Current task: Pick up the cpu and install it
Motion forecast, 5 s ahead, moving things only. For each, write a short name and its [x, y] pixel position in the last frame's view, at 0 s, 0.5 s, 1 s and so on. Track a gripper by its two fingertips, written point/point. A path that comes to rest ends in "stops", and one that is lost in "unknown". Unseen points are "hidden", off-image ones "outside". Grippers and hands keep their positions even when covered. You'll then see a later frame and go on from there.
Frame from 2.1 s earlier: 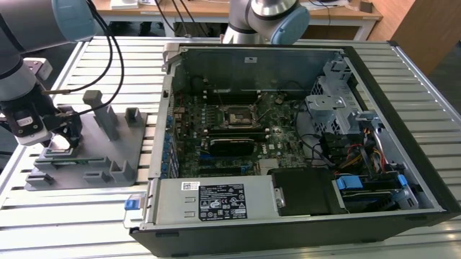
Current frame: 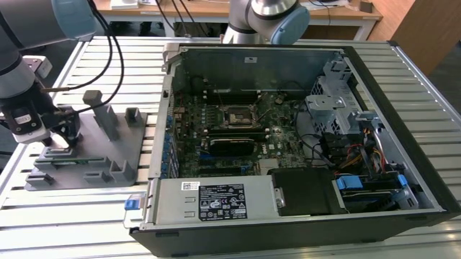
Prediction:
silver square CPU: [58, 147] [57, 147] [57, 146] [56, 145] [55, 144] [54, 143] [54, 142] stops
gripper: [73, 147]/[53, 146] [72, 145]/[52, 145] [72, 145]/[51, 145] [71, 144]/[50, 144] [71, 143]/[50, 143] [70, 142]/[49, 142] [69, 141]/[48, 141] stops

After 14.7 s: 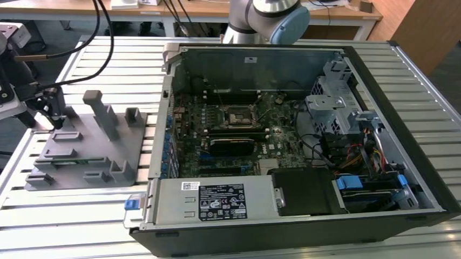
silver square CPU: [42, 130] [41, 129] [41, 128] [40, 128] [39, 127] [39, 126] [38, 126] [37, 126] stops
gripper: [60, 129]/[38, 129] [60, 128]/[37, 128] [59, 127]/[36, 127] [59, 126]/[36, 126] [58, 125]/[35, 125] [57, 125]/[34, 125] [57, 124]/[34, 124] [56, 124]/[33, 124] stops

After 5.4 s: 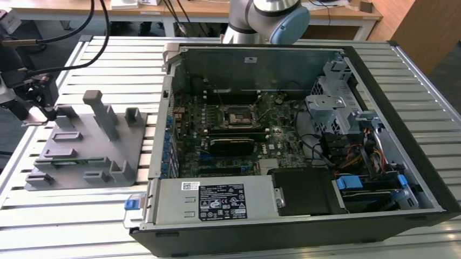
silver square CPU: [35, 123] [34, 122] [33, 121] [32, 120] [31, 119] [31, 119] [30, 118] [30, 117] stops
gripper: [54, 121]/[31, 121] [54, 120]/[30, 120] [53, 119]/[29, 119] [52, 118]/[28, 118] [52, 117]/[28, 117] [51, 117]/[27, 117] [51, 116]/[27, 116] [50, 115]/[26, 115] stops

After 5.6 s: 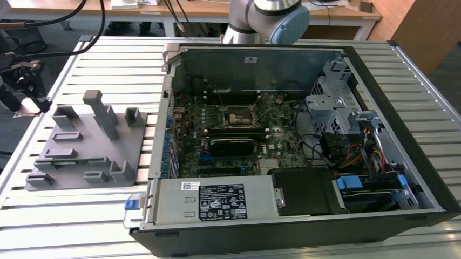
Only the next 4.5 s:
silver square CPU: [27, 114] [25, 112] [24, 111] [23, 110] [21, 109] [20, 108] [19, 106] stops
gripper: [48, 112]/[24, 112] [47, 111]/[22, 111] [46, 109]/[21, 109] [45, 108]/[20, 108] [44, 107]/[19, 107] [43, 106]/[18, 106] [42, 105]/[17, 105] [41, 103]/[16, 103] stops

